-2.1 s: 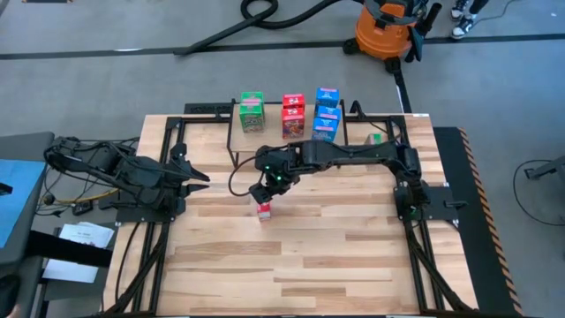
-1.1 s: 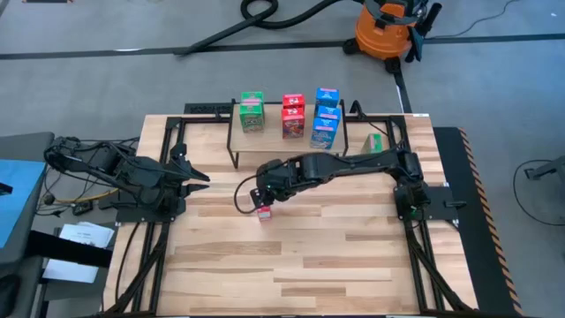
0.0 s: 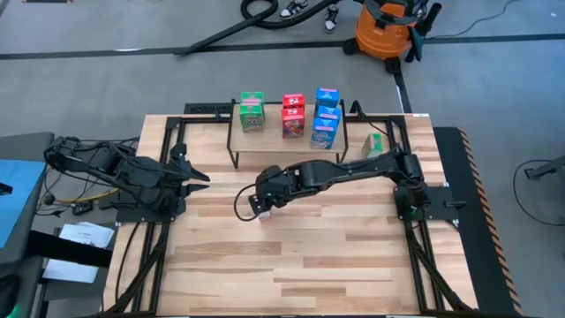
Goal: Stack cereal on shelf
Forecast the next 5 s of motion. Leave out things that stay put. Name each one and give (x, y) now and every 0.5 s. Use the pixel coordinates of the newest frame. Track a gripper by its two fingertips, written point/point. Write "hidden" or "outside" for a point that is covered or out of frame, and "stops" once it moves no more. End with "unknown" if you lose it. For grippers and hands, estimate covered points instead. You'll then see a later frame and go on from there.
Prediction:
red cereal box: (264, 208) (263, 208) (262, 208) (260, 208) (257, 208) (255, 207) (257, 195) (260, 179) (266, 151) (267, 148) (268, 145)
robot's right gripper: (259, 205)/(271, 201) (257, 213)/(269, 209) (259, 211)/(267, 208) (261, 212)/(266, 210) (260, 213)/(262, 212) (260, 213)/(260, 213) (262, 207)/(262, 207) (271, 185)/(271, 185) (272, 158)/(272, 158) (274, 147)/(274, 147) (275, 144)/(275, 144)

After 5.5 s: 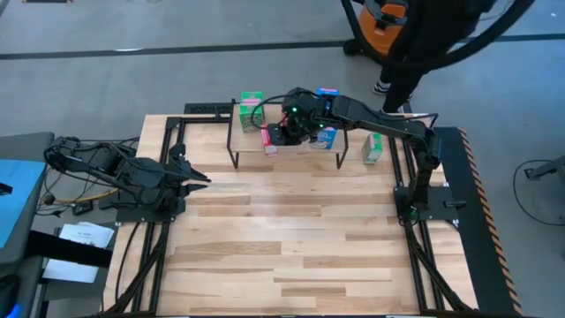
robot's right gripper: (274, 145)/(274, 145) (273, 141)/(276, 141) (273, 138)/(277, 138) (273, 138)/(276, 138) (273, 138)/(276, 138) (274, 135)/(277, 135) (271, 154)/(274, 153) (272, 168)/(275, 166) (263, 184)/(266, 182) (261, 177)/(265, 175) (232, 167)/(235, 165)

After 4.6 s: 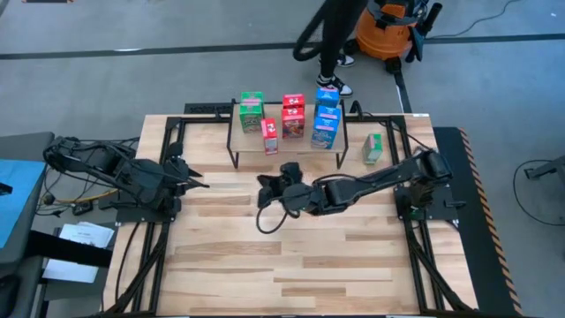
orange vacuum cleaner: (388, 26) (388, 26) (388, 26) (388, 26) (388, 26) (388, 26) (388, 26) (388, 26) (395, 27) (405, 29) (428, 32)
robot's right gripper: (258, 178)/(261, 176) (230, 166)/(233, 163) (244, 161)/(248, 159) (251, 153)/(255, 152) (260, 155)/(264, 155) (257, 159)/(261, 159) (257, 150)/(261, 150) (262, 153)/(266, 153) (270, 152)/(274, 152) (267, 162)/(271, 162) (251, 155)/(254, 152)

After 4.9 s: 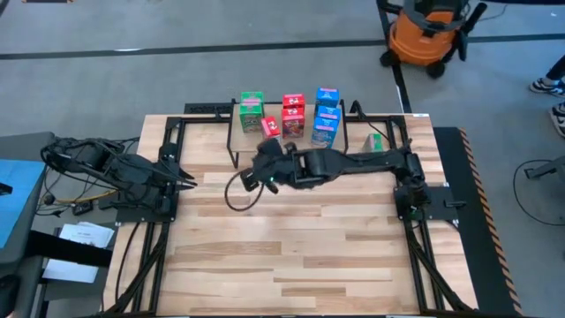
orange vacuum cleaner: (426, 32) (436, 32) (447, 32) (455, 32) stops
robot's right gripper: (253, 157)/(257, 155) (246, 138)/(252, 132) (254, 124)/(269, 115) (252, 123)/(265, 114) (262, 98)/(276, 91) (267, 76)/(279, 68) (274, 105)/(289, 99) (271, 136)/(286, 130) (258, 146)/(273, 140) stops

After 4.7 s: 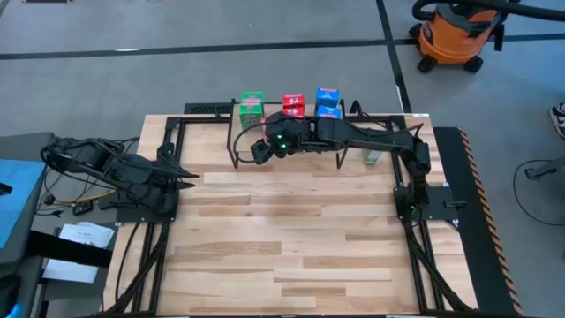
orange vacuum cleaner: (456, 32) (457, 32) (457, 32) (458, 32) (463, 31) (466, 31) (466, 31) stops
robot's right gripper: (254, 148)/(268, 142) (259, 146)/(274, 139) (265, 144)/(280, 137) (253, 147)/(267, 139) (250, 145)/(265, 138) (254, 143)/(269, 136) (261, 143)/(276, 136) (264, 147)/(280, 141) (246, 136)/(259, 124) (251, 128)/(260, 112) (248, 124)/(258, 110)

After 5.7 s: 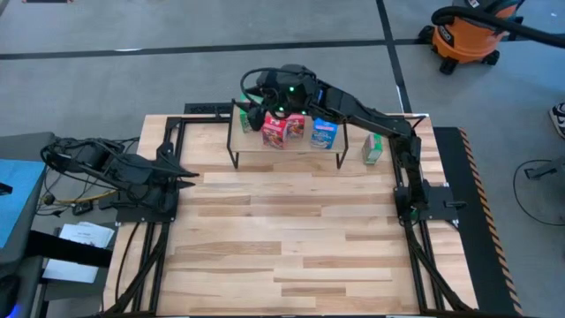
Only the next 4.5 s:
robot's left gripper: (196, 178)/(196, 185) (200, 151)/(202, 159) (206, 135)/(210, 148) (232, 122)/(237, 134) (245, 117)/(249, 128) (257, 129)/(260, 140) (263, 133)/(266, 144) (267, 138)/(269, 148) (264, 135)/(266, 144) (257, 139)/(259, 148)
robot's right gripper: (237, 104)/(246, 91) (247, 101)/(257, 85) (261, 98)/(270, 81) (279, 95)/(287, 77) (293, 101)/(302, 84) (292, 103)/(301, 87) stops

